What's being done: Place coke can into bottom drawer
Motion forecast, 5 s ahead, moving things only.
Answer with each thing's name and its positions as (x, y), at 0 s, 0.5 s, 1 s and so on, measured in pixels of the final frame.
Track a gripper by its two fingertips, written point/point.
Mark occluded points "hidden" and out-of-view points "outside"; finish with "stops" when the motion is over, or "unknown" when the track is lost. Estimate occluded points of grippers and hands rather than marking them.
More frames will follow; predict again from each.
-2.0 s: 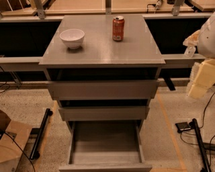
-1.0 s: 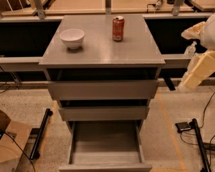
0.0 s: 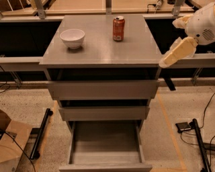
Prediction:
robot gripper: (161, 65)/(173, 23) (155, 60)/(169, 20) (149, 54)/(165, 18) (137, 48)/(157, 15) (128, 44)/(148, 15) (121, 42)/(142, 16) (117, 41)/(139, 16) (115, 40)/(135, 17) (113, 39)/(133, 18) (110, 37)/(130, 18) (108, 36)/(129, 19)

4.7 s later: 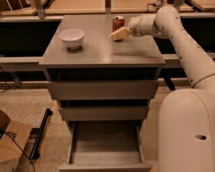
red coke can: (118, 29) (118, 29) (118, 29) (118, 28) (117, 28) (117, 27) (119, 23) (120, 23) (121, 25) (121, 28) (121, 36)
robot gripper: (110, 37)/(129, 18) (108, 36)/(128, 20) (106, 35)/(127, 21) (105, 34)/(123, 22) (107, 31)/(118, 24) (110, 29)/(117, 24) (112, 26)/(118, 20) (112, 26)/(119, 20) (113, 28)/(120, 21) (114, 32)/(121, 24) (113, 41)/(121, 32)

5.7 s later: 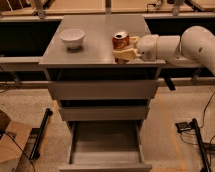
red coke can: (121, 47) (118, 62) (116, 70) (115, 77) (112, 91) (107, 99) (105, 101) (103, 106) (101, 110) (101, 113) (101, 116)
robot gripper: (113, 53)/(120, 42) (110, 69)/(117, 56) (109, 77)/(115, 63) (108, 84)/(114, 69) (105, 99)/(111, 83) (101, 107)/(106, 92) (99, 110)/(104, 94) (97, 114)/(102, 99) (96, 117)/(101, 103) (96, 120)/(100, 107) (96, 123)/(101, 110)

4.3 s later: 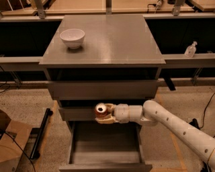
red coke can: (101, 112) (101, 115) (101, 118) (102, 122) (103, 126) (103, 128) (105, 130) (105, 131) (103, 131) (102, 132) (101, 133)
robot gripper: (96, 119)/(100, 106) (96, 122)/(101, 109) (96, 125)/(101, 113) (96, 128)/(101, 116) (98, 132)/(102, 120) (99, 134)/(103, 123) (100, 135)/(105, 124) (100, 136)/(105, 125) (98, 136)/(104, 126) (97, 136)/(102, 127) (96, 137)/(102, 128)

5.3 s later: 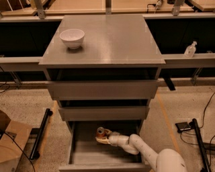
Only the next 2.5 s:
red coke can: (100, 134) (99, 135) (98, 136) (97, 136) (96, 137) (95, 137)
robot gripper: (96, 138)/(101, 129) (95, 139)/(100, 130) (94, 140)/(99, 131) (93, 140)/(98, 131) (91, 141)/(97, 132) (91, 141)/(97, 132)

